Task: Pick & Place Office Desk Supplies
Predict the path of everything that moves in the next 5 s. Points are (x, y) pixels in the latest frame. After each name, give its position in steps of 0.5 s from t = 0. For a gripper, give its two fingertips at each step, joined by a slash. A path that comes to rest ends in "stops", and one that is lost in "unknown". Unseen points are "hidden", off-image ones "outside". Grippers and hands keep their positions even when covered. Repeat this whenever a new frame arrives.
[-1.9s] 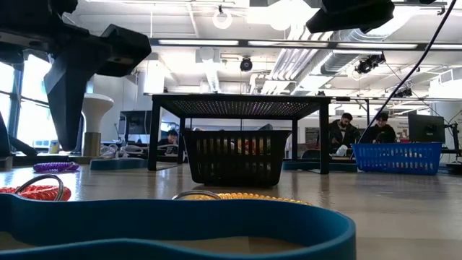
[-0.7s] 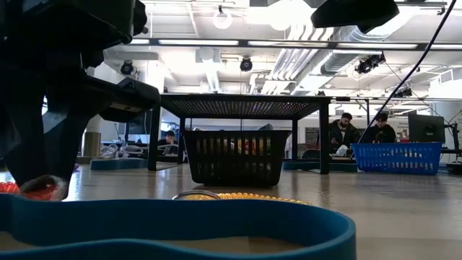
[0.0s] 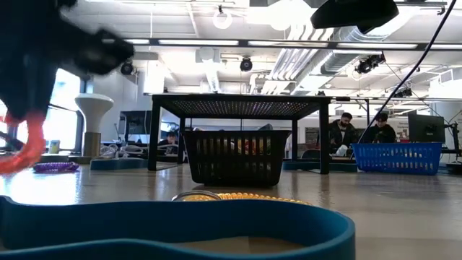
red coil keychain: (12, 144) (159, 50) hidden hidden (207, 0) (217, 4) (214, 9) (216, 17) (302, 33) (393, 58) (405, 88)
robot's left gripper: (35, 106)/(33, 105) (163, 28)/(162, 27) outside outside outside outside outside outside (217, 6)/outside outside outside
robot's right gripper: outside/(316, 19) outside/(311, 24) outside/(271, 27) outside/(248, 15) outside/(238, 4) outside/(230, 17) outside/(220, 11) (223, 7)/(223, 9) (275, 58)/(274, 59) (403, 46)/(403, 46) (400, 80)/(400, 80)

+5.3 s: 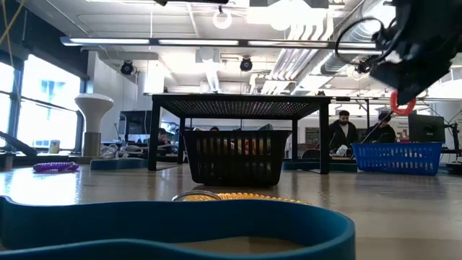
red coil keychain: (403, 101) (387, 128) (377, 159) (375, 165) stops
robot's left gripper: outside outside outside outside outside outside (234, 34)/(231, 29) (245, 64)/(246, 65) (244, 75)/(245, 76) stops
robot's right gripper: (402, 99)/(402, 99) (392, 127)/(393, 126) (377, 127)/(385, 121) (350, 135)/(350, 134) (344, 137)/(345, 135) (334, 136)/(338, 136) (332, 129)/(335, 129) (338, 149)/(336, 148) (331, 148)/(328, 147) (333, 152)/(330, 151) (333, 153)/(330, 151)

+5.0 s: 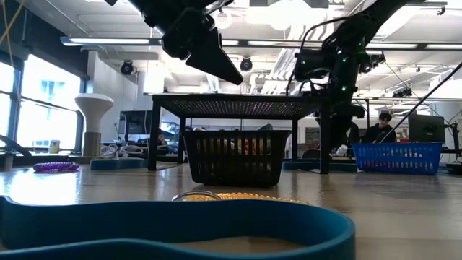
red coil keychain: (375, 165) (375, 165) (375, 165) (375, 165) (377, 165) (380, 165) (379, 165) (381, 165) (382, 166) stops
black mesh shelf: (239, 126) (239, 126) (239, 126) (238, 126) (236, 126) (235, 126) (233, 126) (233, 126) (230, 126) (227, 126) (224, 126)
blue plastic basket: (397, 158) (397, 158) (397, 158) (397, 158) (400, 158) (404, 158) (403, 158) (405, 158) (406, 158) stops
robot's left gripper: (243, 75)/(244, 77) (243, 75)/(244, 77) (243, 76)/(244, 77) (243, 75)/(244, 76) (242, 77)/(242, 78) (239, 79)/(240, 80) (237, 81)/(237, 83) (237, 81)/(237, 83) (237, 82)/(237, 83) (235, 84)/(234, 87) (230, 89)/(229, 92)
robot's right gripper: (333, 153)/(330, 151) (342, 137)/(341, 136) (334, 141)/(334, 139) (337, 157)/(336, 156) (349, 159)/(348, 159) (351, 159)/(350, 159) (344, 158)/(343, 158) (344, 159)/(343, 158) (360, 159)/(359, 159) (356, 160)/(351, 159) (348, 162)/(343, 161)

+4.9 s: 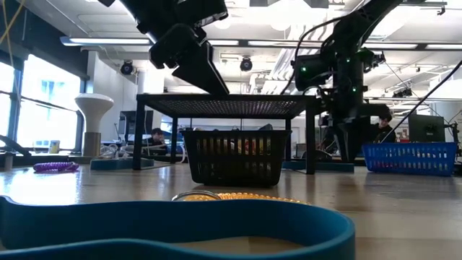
teal rubber band: (317, 166) (316, 166) (315, 164) (328, 149) hidden hidden hidden hidden hidden hidden hidden
robot's left gripper: (230, 89)/(229, 91) (228, 90)/(227, 93) (228, 90)/(227, 93) (231, 88)/(230, 90) (231, 81)/(229, 83) (231, 64)/(226, 64) (208, 52)/(194, 53) (208, 45)/(191, 48) (219, 50)/(203, 50) (222, 48)/(204, 46) (219, 55)/(202, 51)
robot's right gripper: (352, 160)/(347, 159) (346, 171)/(342, 170) (347, 168)/(347, 168) (341, 138)/(341, 138) (333, 70)/(334, 70) (339, 7)/(339, 7) outside outside outside outside outside

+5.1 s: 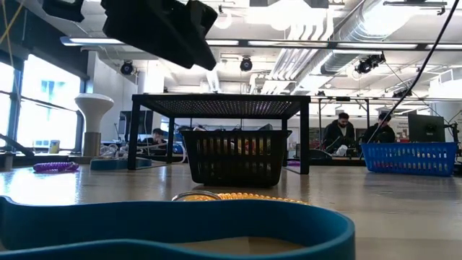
robot's left gripper: (217, 58)/(199, 55) (200, 77)/(179, 77) (200, 74)/(179, 72) (190, 69)/(165, 63) (186, 72)/(162, 66) (199, 62)/(176, 55) (181, 77)/(161, 75) (101, 46)/(64, 32) (27, 92)/outside (72, 130)/(61, 128) (72, 141)/(71, 141)
robot's right gripper: outside outside outside outside outside outside outside outside outside (308, 54)/(306, 72) (299, 42)/(298, 62)

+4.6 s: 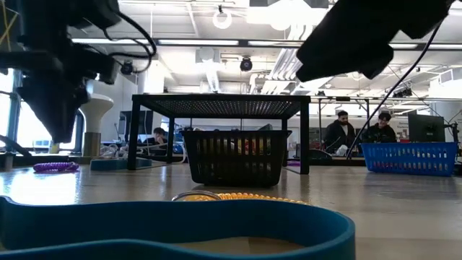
robot's left gripper: (73, 134)/(66, 132) (67, 143)/(67, 143) (62, 151)/(63, 153) (57, 161)/(59, 163) (55, 162)/(56, 163) (39, 150)/(39, 149) outside outside outside outside outside
robot's right gripper: (304, 55)/(303, 72) (299, 42)/(298, 62) (298, 39)/(297, 60) (298, 39)/(297, 60) (297, 36)/(295, 57) (296, 35)/(295, 56) outside outside outside outside outside

